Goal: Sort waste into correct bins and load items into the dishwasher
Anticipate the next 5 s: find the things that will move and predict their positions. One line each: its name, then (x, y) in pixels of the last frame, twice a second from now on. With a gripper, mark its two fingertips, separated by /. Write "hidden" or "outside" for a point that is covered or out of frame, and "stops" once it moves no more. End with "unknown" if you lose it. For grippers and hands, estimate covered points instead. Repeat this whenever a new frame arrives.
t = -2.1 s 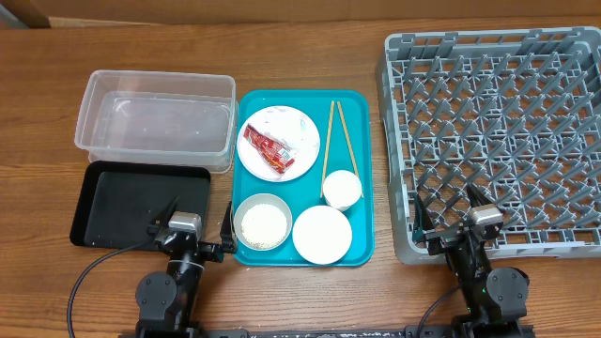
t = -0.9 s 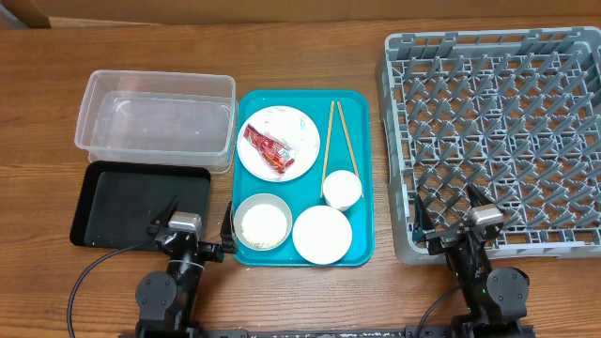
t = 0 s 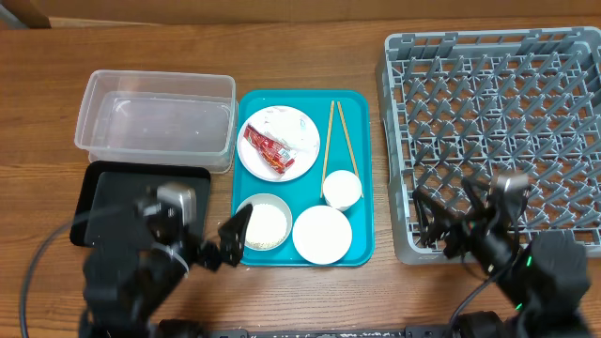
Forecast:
white cup: (342, 190) (342, 190) (335, 177) (320, 150) (307, 126) (314, 140) (324, 150) (400, 141) (459, 217) (448, 221) (437, 224)
robot's left gripper: (201, 185)/(249, 203) (238, 146)/(273, 156) (320, 170)/(345, 178) (324, 174)/(325, 174) (285, 121)/(285, 120) (304, 135)/(304, 135) (307, 138)/(307, 138) (298, 141)/(308, 134) (285, 148)/(311, 141) (283, 157)/(310, 150) (280, 178)/(312, 173)
robot's right gripper: (414, 191)/(461, 178) (402, 152)/(448, 148) (401, 149)/(446, 149) (401, 153)/(446, 153) (390, 151)/(431, 144) (348, 161)/(362, 132) (318, 173)/(327, 151) (401, 155)/(421, 157) (446, 218)/(477, 234) (429, 217)/(469, 238) (419, 203)/(451, 220)

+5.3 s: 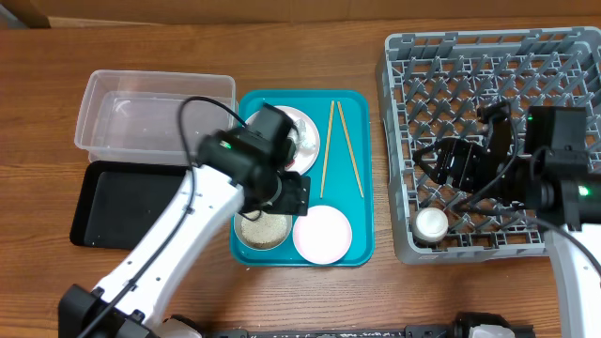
grey bowl: (263, 222) (263, 222) (256, 220) (220, 198) (188, 187) (173, 181) (164, 173) (188, 179) (220, 199) (244, 217) (257, 224)
white rice: (264, 225) (264, 225) (258, 224) (220, 202) (181, 207) (164, 214) (154, 218) (153, 218) (150, 215) (146, 212) (144, 211)
robot's left gripper: (267, 204)/(306, 205) (279, 206)/(297, 205) (282, 215)/(283, 215) (260, 184)/(260, 184) (192, 177)/(192, 177) (156, 167)/(156, 166) (155, 164)/(155, 164) (163, 167)/(163, 167) (244, 185)/(244, 185) (282, 216)/(282, 216) (273, 162)/(318, 162)
robot's right gripper: (414, 157)/(442, 165) (409, 162)/(436, 169) (408, 164)/(435, 170) stops

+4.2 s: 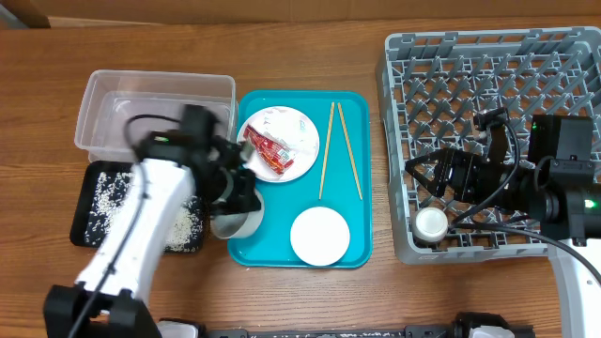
grey bowl: (237, 213) (250, 220) (260, 226) stops
crumpled white napkin: (285, 130) hidden hidden hidden (255, 111) (198, 128) (178, 140) (183, 140) (186, 141) (187, 141) hidden
red wrapper: (269, 149) hidden hidden (268, 151) (268, 153) (268, 153) (266, 154) (248, 150) (206, 135) hidden hidden
robot's left gripper: (259, 207)/(259, 207) (273, 221)/(288, 221) (271, 117)/(316, 119) (288, 135)/(301, 136) (268, 104)/(268, 104) (204, 111)/(233, 101) (263, 150)/(287, 148) (271, 157)/(271, 157) (257, 108)/(257, 108) (182, 117)/(202, 111) (173, 131)/(231, 131)

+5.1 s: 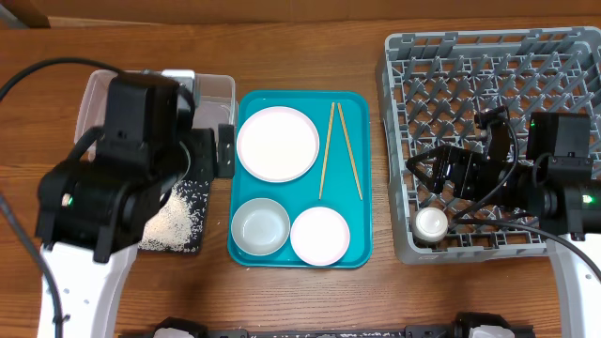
robot's left gripper: (167, 139)/(229, 140) (161, 153)/(224, 155) (138, 142)/(207, 146) (137, 167)/(203, 175) (149, 194)/(209, 199) (165, 198)/(219, 203) (175, 197)/(226, 202) stops
robot's right gripper: (408, 165)/(444, 172) (409, 164)/(444, 171) (409, 164)/(445, 170) (409, 164)/(445, 170) (409, 164)/(445, 170) (409, 164)/(445, 170) (409, 164)/(445, 170) (409, 164)/(445, 170) (401, 163)/(434, 165) (330, 190)/(366, 181) (331, 214)/(362, 207)

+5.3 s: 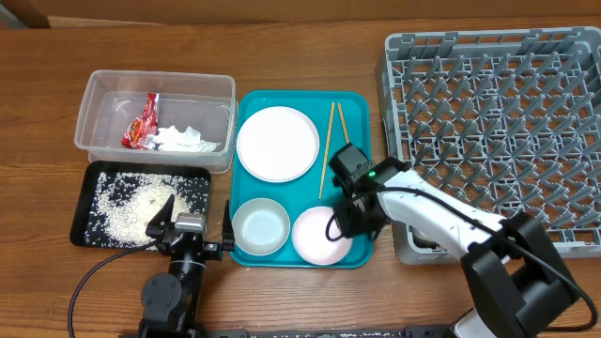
pale pink bowl: (322, 236) (432, 172) (543, 109) (566, 131) (545, 126) (547, 127) (547, 127) (541, 130) (520, 138) (495, 151) (495, 151)
robot's right gripper: (347, 231)/(359, 227) (375, 165)/(375, 165) (556, 137)/(556, 138) (585, 168)/(585, 168) (550, 146)/(550, 146) (562, 150)/(562, 150) (562, 146)/(562, 146) (559, 149)/(559, 149) (511, 161)/(526, 164) (354, 149)/(377, 149) (280, 214)/(299, 210)

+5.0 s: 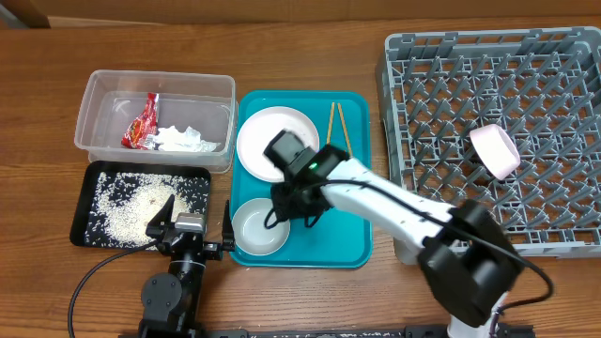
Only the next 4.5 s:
grey bowl: (260, 226) hidden hidden hidden hidden hidden (598, 122) hidden (573, 128) (572, 131)
robot's right gripper: (280, 214)/(299, 210) (310, 202)/(310, 202) (498, 113)/(498, 113) outside outside (588, 139)/(589, 139) outside (597, 147)/(599, 148) (547, 131)/(568, 133) (464, 97)/(498, 98)

